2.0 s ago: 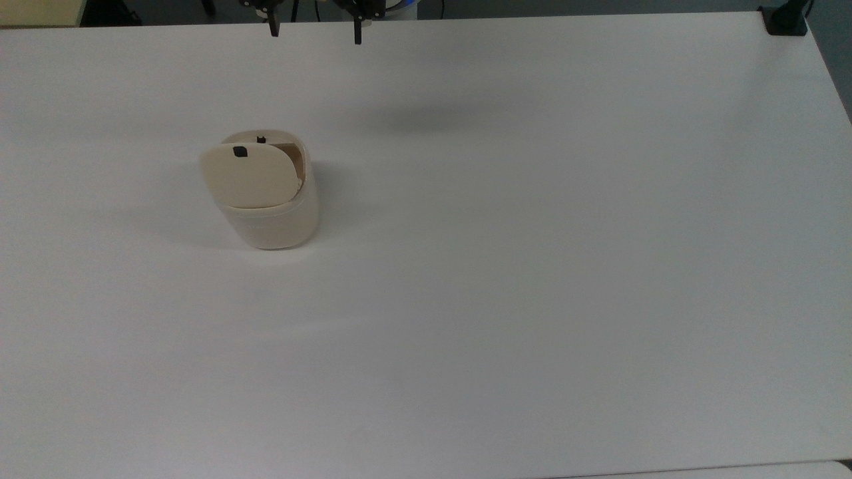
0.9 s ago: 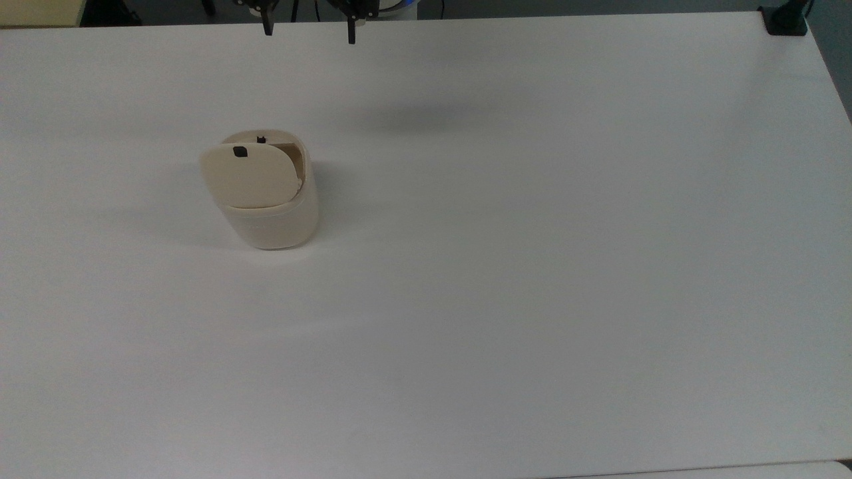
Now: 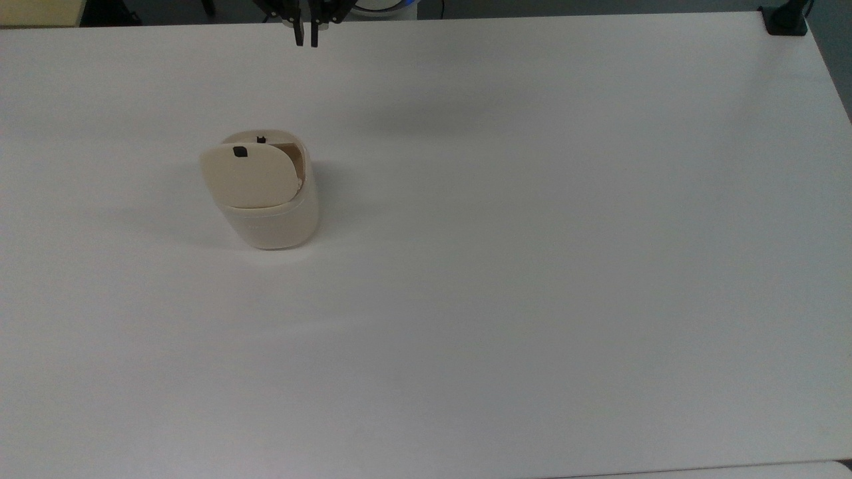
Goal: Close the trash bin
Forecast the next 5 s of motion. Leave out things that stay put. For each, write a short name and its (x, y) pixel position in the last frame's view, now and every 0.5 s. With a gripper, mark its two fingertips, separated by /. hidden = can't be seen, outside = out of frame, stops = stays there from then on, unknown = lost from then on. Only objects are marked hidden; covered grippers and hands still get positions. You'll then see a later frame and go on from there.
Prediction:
gripper: (306, 45)/(319, 47) (309, 46)/(315, 46) (291, 55)/(291, 55) (236, 123)/(237, 123) (222, 166)/(223, 166) (235, 173)/(236, 173) (242, 155)/(242, 155) (248, 168)/(249, 168) (251, 172)/(252, 172) stops

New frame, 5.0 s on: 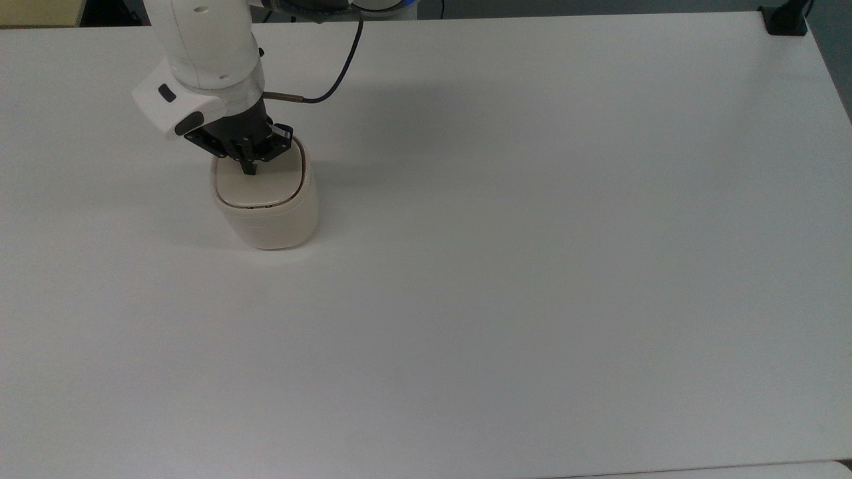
gripper: (251, 174)/(253, 174) (250, 174)/(252, 174) (250, 174)/(253, 175) (250, 174)/(253, 175) (250, 174)/(253, 175) (248, 174)/(251, 175) (254, 150)/(258, 151) (262, 153)/(265, 154) (260, 154)/(264, 154) (291, 132)/(297, 133) (310, 83)/(313, 83)

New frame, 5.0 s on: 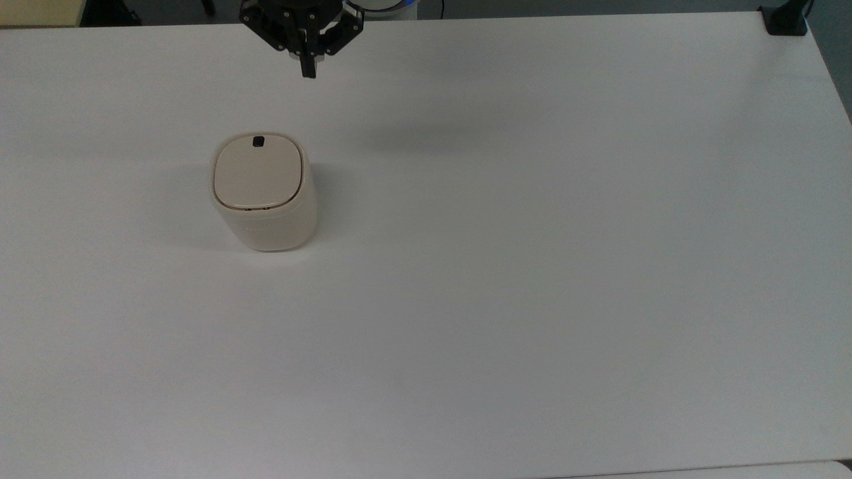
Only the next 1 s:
gripper: (311, 77)/(314, 78) (301, 56)/(351, 62) (277, 41)/(354, 52)

